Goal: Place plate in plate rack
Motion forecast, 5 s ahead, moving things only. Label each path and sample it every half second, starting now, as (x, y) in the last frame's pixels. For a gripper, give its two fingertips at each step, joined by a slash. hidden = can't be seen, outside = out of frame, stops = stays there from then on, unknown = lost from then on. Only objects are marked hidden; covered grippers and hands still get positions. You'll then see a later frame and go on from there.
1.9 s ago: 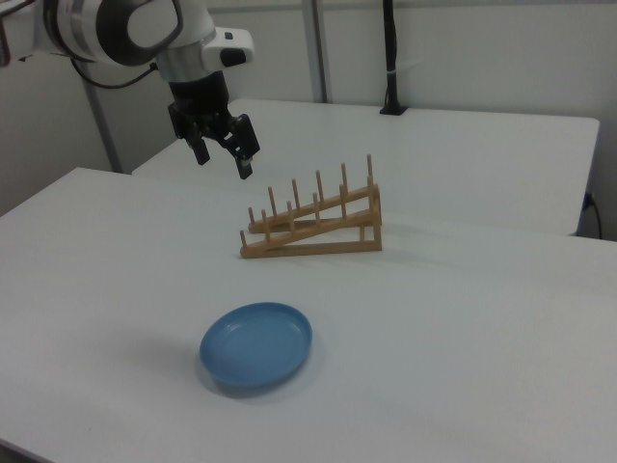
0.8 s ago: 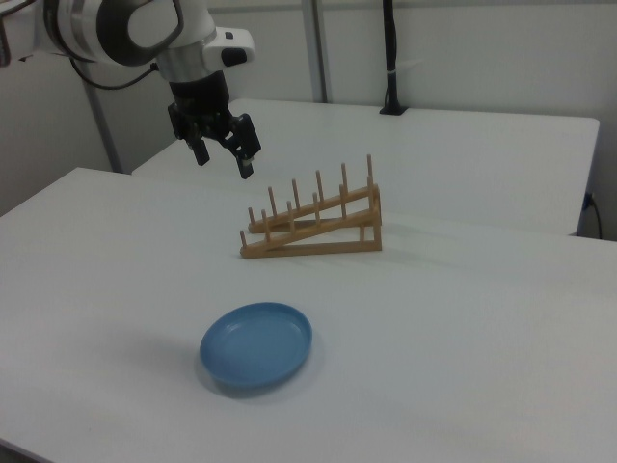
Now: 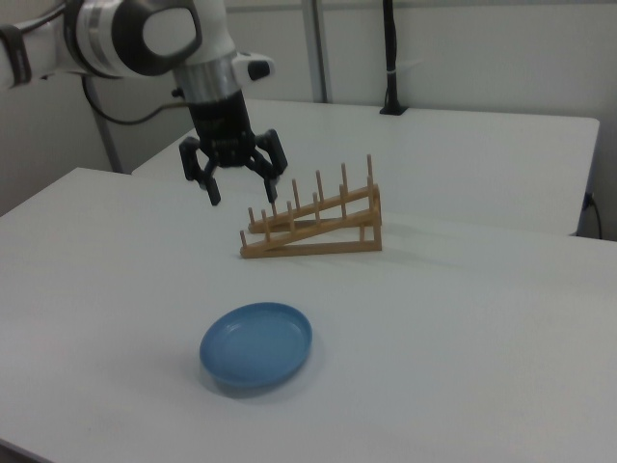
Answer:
blue plate: (256, 344) (256, 344) (256, 344) (257, 344) (259, 336) (258, 317) (258, 273) (269, 189) (303, 154) (317, 143) (323, 141)
gripper: (273, 200)/(221, 203) (309, 259)/(258, 262) (328, 316)/(280, 316) (329, 346)/(290, 342) (315, 345)/(309, 345) (313, 329)/(309, 328) (300, 254)/(297, 254) (305, 171)/(303, 170) (323, 141)/(321, 141) (324, 134)/(323, 134) (324, 143)/(323, 143)

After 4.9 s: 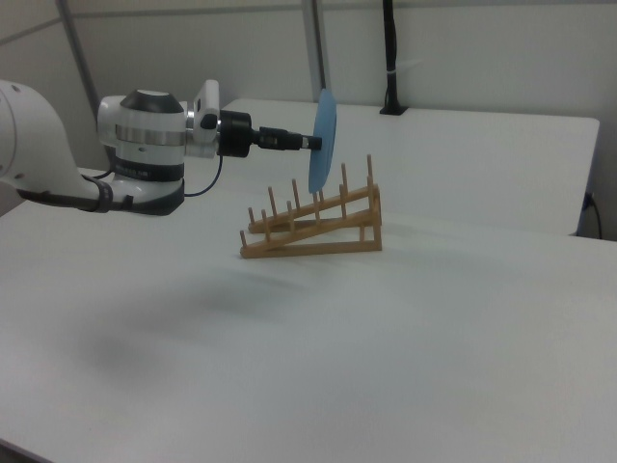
blue plate: (323, 141) (323, 142) (324, 142) (324, 145) (327, 159) (330, 173) (332, 178) stops
gripper: (321, 143)/(320, 142) (330, 143)/(330, 143) (322, 150)/(321, 150) (320, 155)/(319, 155) (324, 174)/(324, 174) (326, 178)/(322, 173) (325, 164)/(317, 151) (290, 146)/(283, 129) (242, 158)/(236, 138) (250, 159)/(219, 144) (258, 172)/(213, 168)

